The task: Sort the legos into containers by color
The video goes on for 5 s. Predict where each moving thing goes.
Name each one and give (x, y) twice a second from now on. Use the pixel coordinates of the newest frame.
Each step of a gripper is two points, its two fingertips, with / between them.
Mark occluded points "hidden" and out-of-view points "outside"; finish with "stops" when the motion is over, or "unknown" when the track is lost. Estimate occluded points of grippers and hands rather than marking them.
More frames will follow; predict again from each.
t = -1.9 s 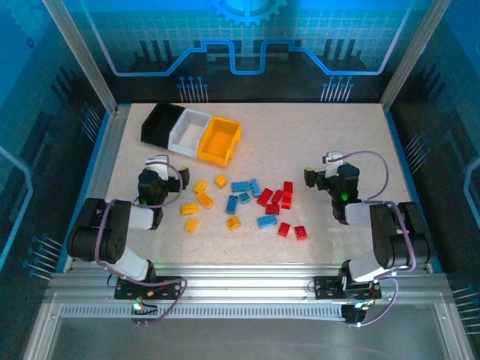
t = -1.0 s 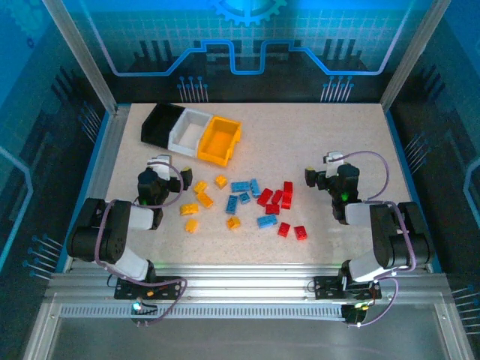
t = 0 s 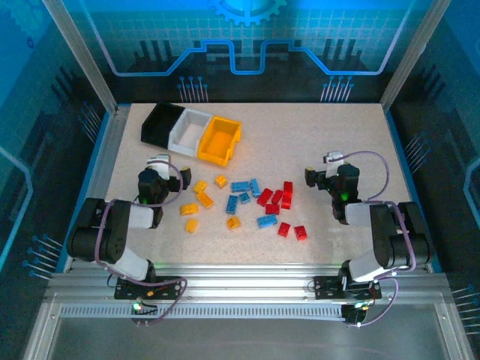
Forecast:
robot's left gripper: (161, 166)/(185, 168) (149, 154)/(175, 151) (154, 160)/(178, 149) (177, 182)/(200, 174) (177, 188)/(200, 179) (177, 190)/(200, 181) (178, 190)/(201, 180) (179, 187)/(202, 177) (185, 176)/(207, 165) (187, 177)/(209, 167) (190, 175)/(212, 165)
robot's right gripper: (311, 168)/(336, 164) (316, 150)/(342, 150) (309, 155)/(333, 164) (291, 195)/(312, 200) (282, 191)/(299, 195) (280, 189)/(292, 192) (286, 188)/(295, 190) (287, 179)/(297, 183) (282, 190)/(296, 193) (284, 191)/(294, 192) (288, 188)/(296, 189)

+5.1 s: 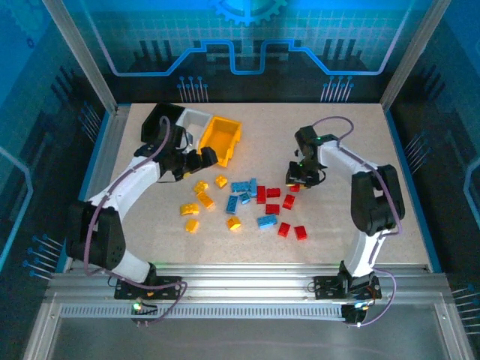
black bin: (163, 126) (164, 126) (167, 126) (196, 134) (205, 138) stops
white bin: (190, 132) (191, 132) (195, 133) (225, 144) (234, 147) stops
yellow bin: (219, 140) (220, 140) (225, 141) (255, 153) (265, 157) stops
red lego brick: (295, 185) (301, 181) (302, 181) (312, 178) (304, 166) (278, 153) (268, 164) stops
robot's left gripper: (193, 171)/(214, 161) (214, 151)/(235, 143) (232, 143)/(252, 135) (268, 155)/(289, 149) (255, 148)/(275, 140) (202, 167)/(224, 160) (183, 181)/(205, 172) (185, 179)/(207, 170) (190, 190)/(209, 178) (187, 197)/(206, 185) (186, 201)/(205, 188)
robot's right gripper: (290, 185)/(298, 186) (296, 176)/(302, 180) (296, 177)/(301, 181) (309, 175)/(314, 179) (305, 165)/(310, 169) (271, 150)/(277, 153) (264, 150)/(276, 154) (276, 156)/(294, 161) (292, 192)/(313, 196) (293, 225)/(311, 227) (293, 232)/(309, 234)

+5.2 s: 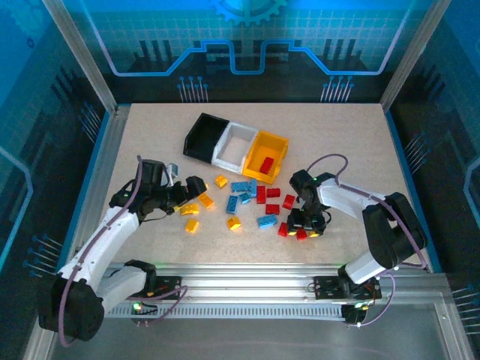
red lego brick: (300, 232) (301, 233) (301, 230) (282, 202) (263, 174) (256, 163) stops
small yellow lego brick: (221, 181) (221, 181) (221, 181) (221, 181) (221, 181) (221, 181) (221, 181) (221, 181) (218, 181) (220, 165) (221, 149)
robot's left gripper: (186, 201)/(204, 189) (186, 201)/(204, 189) (186, 202)/(204, 189) (180, 207)/(200, 193) (179, 206)/(201, 193) (205, 178)/(225, 178) (211, 176)/(227, 181) (213, 177)/(227, 182) (217, 180)/(224, 182) (212, 180)/(219, 181) (215, 150)/(222, 147)
robot's right gripper: (293, 233)/(309, 235) (295, 234)/(307, 235) (296, 231)/(305, 231) (271, 171)/(279, 173) (257, 157)/(267, 160) (267, 161)/(281, 165) (289, 186)/(304, 191) (290, 186)/(305, 192) (291, 186)/(305, 192) (289, 189)/(303, 195) (286, 196)/(300, 202)

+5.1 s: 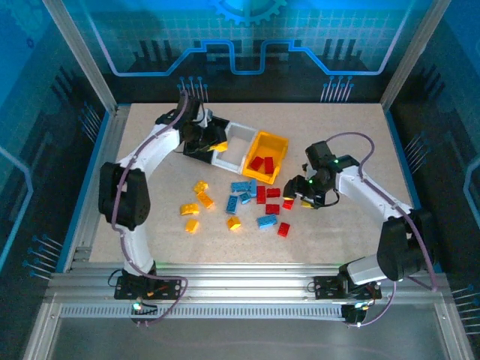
red lego brick: (283, 229) (283, 229) (283, 229) (283, 229) (283, 229) (285, 230) (285, 223) (279, 192) (265, 157) (260, 155) (264, 152)
small yellow lego brick: (221, 146) (229, 139) (238, 140) (243, 141) stops
robot's left gripper: (219, 145)/(225, 141) (228, 137)/(234, 133) (226, 137)/(236, 132) (218, 149)/(231, 143) (201, 175)/(216, 168) (195, 183)/(211, 175) (194, 185)/(210, 178) (190, 197)/(208, 189) (182, 206)/(203, 197) (185, 207)/(207, 199) (194, 201)/(213, 196)
robot's right gripper: (286, 197)/(301, 204) (289, 203)/(306, 210) (287, 204)/(305, 211) (282, 215)/(301, 219) (278, 224)/(295, 227) (277, 226)/(291, 228) (282, 226)/(291, 227) (277, 184)/(285, 186) (265, 148)/(273, 152) (269, 158)/(284, 163) (275, 195)/(290, 199)

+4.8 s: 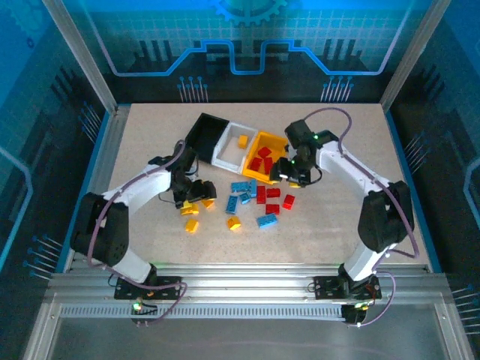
long yellow lego brick: (205, 200) (205, 200) (214, 181) (223, 162) (231, 145) (230, 147) stops
robot's left gripper: (192, 204)/(212, 199) (198, 198)/(214, 194) (203, 200)/(210, 198) (212, 184)/(219, 182) (230, 145)/(236, 143) (229, 150)/(242, 145) (219, 155)/(237, 148) (200, 184)/(223, 176) (187, 198)/(210, 189) (184, 198)/(207, 189) (183, 199)/(205, 190)
robot's right gripper: (274, 181)/(289, 184) (274, 195)/(290, 198) (274, 195)/(289, 198) (275, 209)/(291, 212) (284, 206)/(300, 210) (287, 197)/(303, 202) (280, 206)/(298, 209) (265, 222)/(287, 219) (258, 220)/(278, 215) (254, 223)/(275, 220) (247, 222)/(269, 220)

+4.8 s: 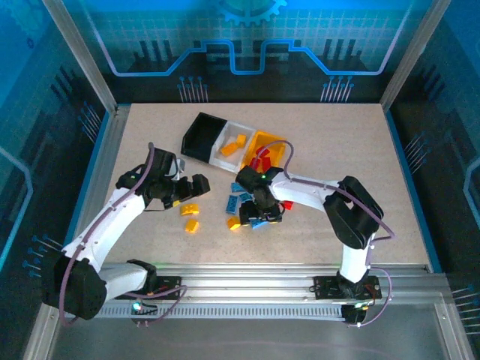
blue lego brick: (259, 222) (259, 219) (269, 223) (252, 189) (234, 162) (212, 146) (199, 137) stops
robot's left gripper: (184, 199)/(207, 189) (181, 201)/(204, 191) (181, 203)/(204, 193) (182, 203)/(204, 192) (180, 206)/(202, 195) (176, 215)/(199, 203) (173, 212)/(197, 201) (195, 196)/(218, 196) (219, 225)/(243, 225) (220, 230)/(239, 228) (221, 229)/(231, 228)
robot's right gripper: (248, 223)/(269, 221) (251, 221)/(272, 219) (260, 221)/(274, 220) (262, 211)/(269, 211) (219, 138)/(225, 140) (203, 120)/(213, 128) (206, 125)/(219, 131) (252, 187)/(268, 188) (267, 204)/(283, 206) (270, 210)/(287, 212) (269, 209)/(285, 210)

